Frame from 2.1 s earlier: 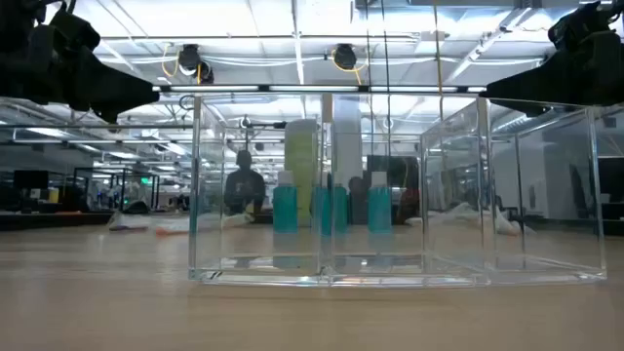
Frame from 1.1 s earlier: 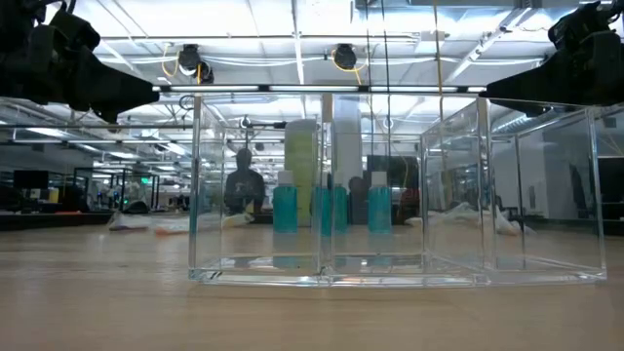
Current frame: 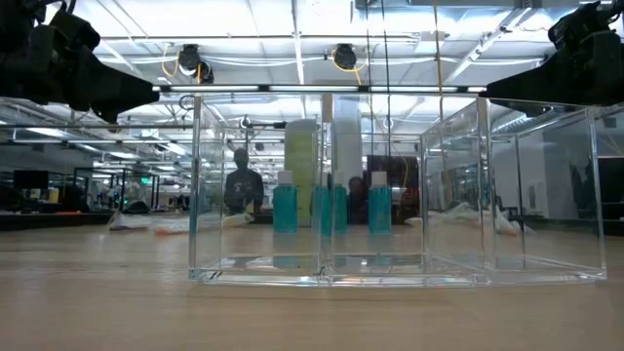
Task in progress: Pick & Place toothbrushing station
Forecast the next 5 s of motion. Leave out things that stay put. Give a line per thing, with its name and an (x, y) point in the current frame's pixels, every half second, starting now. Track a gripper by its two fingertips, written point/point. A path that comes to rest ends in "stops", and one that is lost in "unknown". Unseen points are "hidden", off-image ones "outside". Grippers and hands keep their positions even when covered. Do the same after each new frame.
robot's right gripper: (480, 96)/(475, 102) (480, 96)/(475, 102) (480, 79)/(474, 88) (481, 53)/(476, 66) (473, 77)/(470, 86) (453, 87)/(464, 94) (440, 126)/(456, 133) (501, 185)/(523, 184) (503, 213)/(525, 208) (511, 227)/(533, 219) (494, 236)/(517, 231)

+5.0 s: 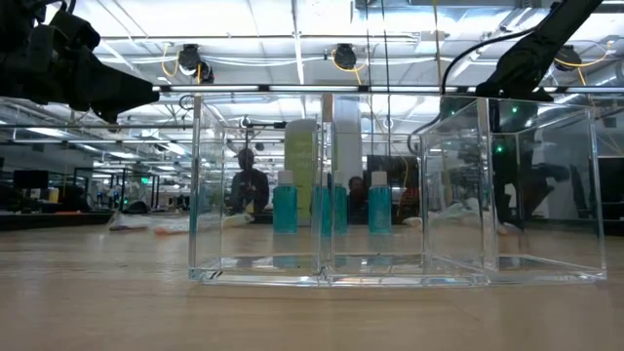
blue and white wrapped toothbrush: (478, 216) (478, 216) (478, 216) (478, 210) (471, 183) (447, 126) (422, 68) (483, 40) (542, 18) (530, 13) (452, 44)
orange and white wrapped toothbrush: (497, 223) (497, 223) (498, 224) (501, 224) (506, 225) (509, 226) stops
robot's right gripper: (494, 237)/(517, 232) (498, 239)/(514, 237) (504, 238)/(508, 238) (500, 218)/(502, 218) (493, 186)/(494, 186) (450, 149)/(451, 150) (419, 87)/(419, 88) (478, 44)/(476, 46) (497, 15)/(494, 18) outside (430, 24)/(427, 27)

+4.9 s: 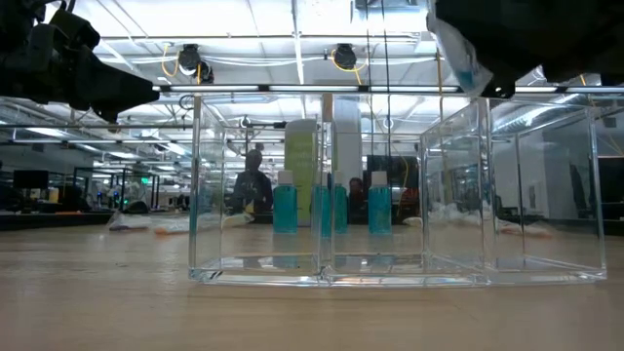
blue and white wrapped toothbrush: (452, 41) (452, 52) (450, 62) (440, 70) (429, 78) (426, 125) (424, 123) (424, 122) (426, 120) (422, 123) (404, 211)
robot's right gripper: (421, 35)/(419, 39) (418, 68)/(417, 71) (423, 97)/(422, 99) (430, 109)/(428, 111) (428, 111)/(423, 118) (429, 114)/(420, 127) (435, 133)/(424, 144) (438, 146)/(426, 155) (441, 133)/(421, 147) (463, 121)/(440, 136) (477, 106)/(450, 123)

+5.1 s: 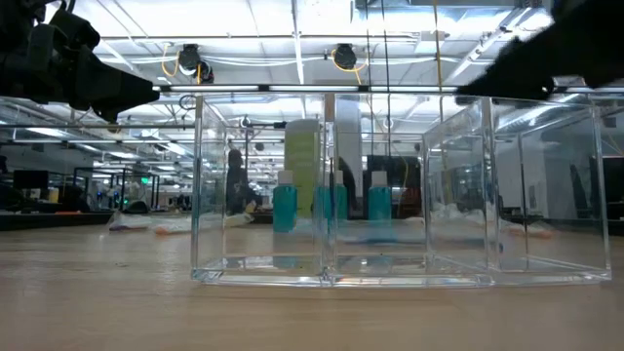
blue and white wrapped toothbrush: (400, 233) (401, 234) (402, 234) (403, 233) (402, 161) (417, 122) (436, 96) (455, 70) (441, 99) (452, 129) (452, 129)
robot's right gripper: (456, 86)/(437, 106) (382, 171)/(379, 178) (366, 249)/(364, 241) (368, 250)/(370, 248) (363, 180)/(363, 180) outside outside (387, 23)/(386, 27) (379, 64)/(376, 71) outside/(376, 21) (402, 31)/(413, 41)

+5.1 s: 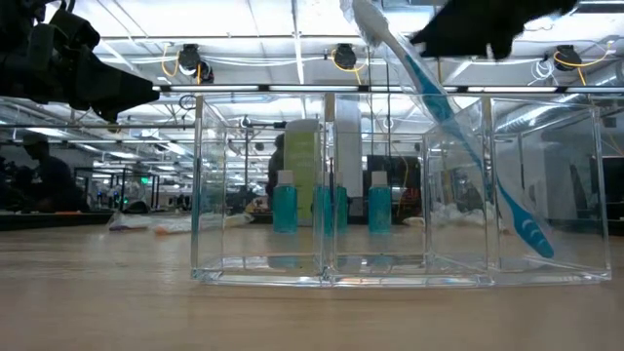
orange and white wrapped toothbrush: (513, 227) (513, 227) (513, 227) (513, 227) (520, 227) (536, 228) (541, 229) (543, 229) (549, 225) (532, 201) (486, 130)
robot's right gripper: (405, 62)/(415, 73) (502, 191)/(519, 188) (485, 210)/(502, 208) (491, 234)/(509, 231) (488, 227)/(506, 225) (499, 218)/(517, 216) (503, 234)/(522, 233) (506, 235)/(515, 235) (508, 232)/(509, 232) (479, 192)/(480, 192) (435, 119)/(435, 119)

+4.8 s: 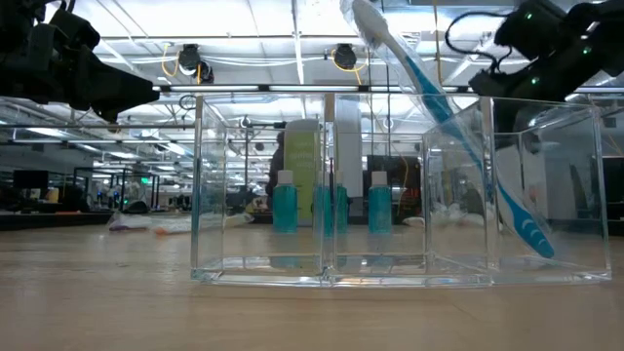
orange and white wrapped toothbrush: (509, 172) (476, 71) (473, 19) (461, 30) (455, 55) (459, 92) (461, 116) (454, 120) (447, 125) stops
robot's right gripper: (455, 155)/(455, 155) (429, 39)/(429, 39) outside outside (393, 6)/(393, 6) (407, 60)/(407, 60) (410, 76)/(409, 77) (417, 51)/(404, 71) (417, 15)/(415, 30) (399, 80)/(410, 86) (455, 185)/(472, 185)

